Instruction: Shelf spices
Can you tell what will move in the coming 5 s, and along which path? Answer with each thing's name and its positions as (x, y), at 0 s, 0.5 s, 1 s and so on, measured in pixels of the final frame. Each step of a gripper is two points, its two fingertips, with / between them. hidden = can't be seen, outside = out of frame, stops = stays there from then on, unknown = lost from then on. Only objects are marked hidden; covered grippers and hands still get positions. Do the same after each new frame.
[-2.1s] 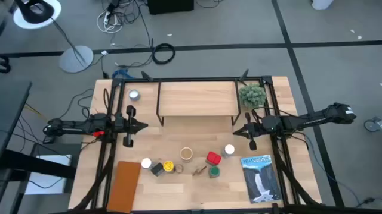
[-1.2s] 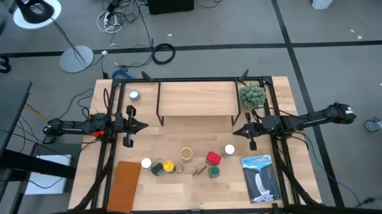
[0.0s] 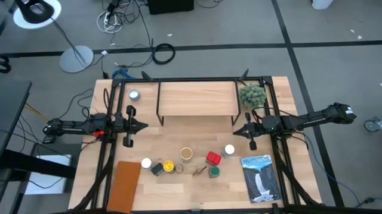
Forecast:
robot's right gripper: (233, 134)/(233, 133) (233, 134)/(233, 133) (233, 134)/(233, 133) (233, 134)/(233, 133) (233, 133)/(233, 133) (233, 133)/(233, 133) (233, 134)/(233, 134) (233, 134)/(233, 134) (236, 127)/(236, 127) (247, 120)/(247, 120) (241, 131)/(240, 129)

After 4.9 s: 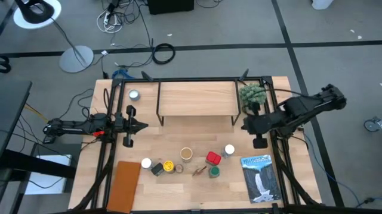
white-capped spice bottle: (228, 151) (228, 151) (228, 151) hidden hidden hidden hidden hidden hidden (229, 83) (229, 84)
robot's right gripper: (242, 129)/(242, 129) (241, 143)/(238, 134) (236, 153)/(229, 137) (232, 156)/(226, 142) (230, 157)/(225, 146) (228, 155)/(224, 148) (230, 154)/(226, 147) (228, 143)/(225, 135) (225, 105)/(224, 96) (226, 88)/(226, 81) (231, 87)/(229, 79)

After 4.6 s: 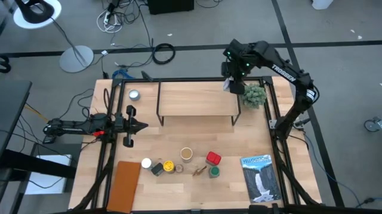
robot's right gripper: (229, 87)/(229, 79) (231, 87)/(230, 80) (230, 90)/(229, 83) (230, 90)/(230, 82) (231, 90)/(230, 82) (232, 90)/(231, 82) (232, 91)/(231, 80) (235, 88)/(235, 76) (240, 103)/(240, 91) (227, 127)/(224, 114) (227, 142)/(222, 129)

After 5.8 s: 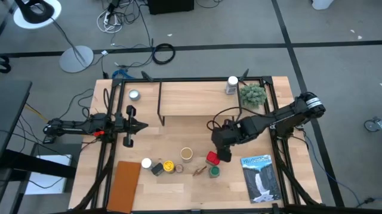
red-lidded spice container: (213, 159) (213, 159) (213, 159) (213, 159) (213, 158) (212, 152) (213, 152) (213, 151) (214, 149) (213, 146) (210, 128)
robot's right gripper: (217, 150)/(219, 138) (215, 160)/(218, 148) (213, 163)/(215, 151) (213, 161)/(216, 150) (212, 163)/(215, 151) (212, 150)/(216, 138) (213, 157)/(216, 144) (213, 155)/(216, 143) (214, 154)/(215, 143) (214, 151)/(215, 143) (213, 134)/(212, 124)

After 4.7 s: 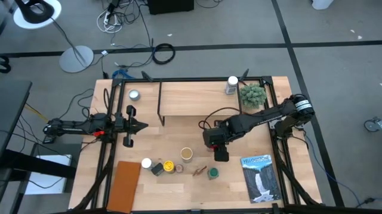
red-lidded spice container: (213, 145) (208, 117) (210, 87) (211, 84) (216, 88) (217, 90) (217, 90) (217, 90) hidden hidden (217, 90)
robot's right gripper: (215, 149)/(214, 140) (211, 119)/(211, 110) (212, 91)/(213, 82) (212, 90)/(212, 82) (219, 92)/(218, 84) (216, 94)/(216, 86) (215, 94)/(215, 85) (215, 92)/(215, 82) (217, 93)/(218, 82) (215, 126)/(213, 116) (207, 145)/(203, 135)

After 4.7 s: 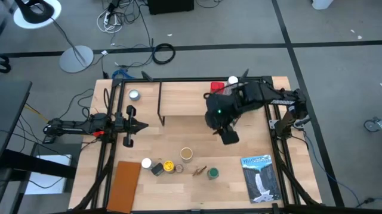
robot's left gripper: (148, 125)/(148, 126) (148, 125)/(148, 126) (148, 125)/(148, 126) (148, 125)/(148, 126) (148, 125)/(148, 126) (148, 125)/(148, 126) (148, 125)/(148, 126) (147, 124)/(147, 125) (144, 111)/(145, 115) (143, 106)/(144, 114) (151, 116)/(151, 125)
robot's right gripper: (214, 135)/(210, 125) (201, 149)/(196, 139) (198, 149)/(194, 139) (203, 136)/(200, 126) (203, 127)/(203, 118) (212, 125)/(215, 117) (220, 140)/(225, 132) (226, 158)/(233, 153) (230, 163)/(237, 159) (229, 165)/(236, 161) (227, 163)/(234, 158)

